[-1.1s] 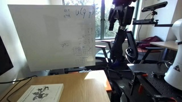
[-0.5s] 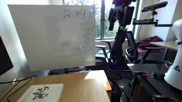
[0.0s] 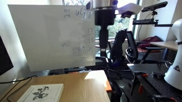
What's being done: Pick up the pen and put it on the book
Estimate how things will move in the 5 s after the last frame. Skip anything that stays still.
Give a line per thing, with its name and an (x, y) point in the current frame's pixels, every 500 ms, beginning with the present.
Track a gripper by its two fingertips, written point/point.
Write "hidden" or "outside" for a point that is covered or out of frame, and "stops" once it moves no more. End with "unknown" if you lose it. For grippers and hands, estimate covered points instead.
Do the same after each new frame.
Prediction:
gripper: (103, 49)/(103, 56) (80, 83)/(61, 100) outside outside outside outside outside outside outside outside outside

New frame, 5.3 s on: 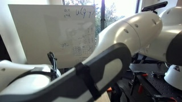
grey pen with orange tip: hidden hidden hidden hidden hidden hidden (33, 94) (56, 94) (86, 96) (92, 100) hidden
gripper: outside outside outside outside outside outside (24, 101)/outside (65, 95)/(60, 97) (89, 100)/outside outside outside

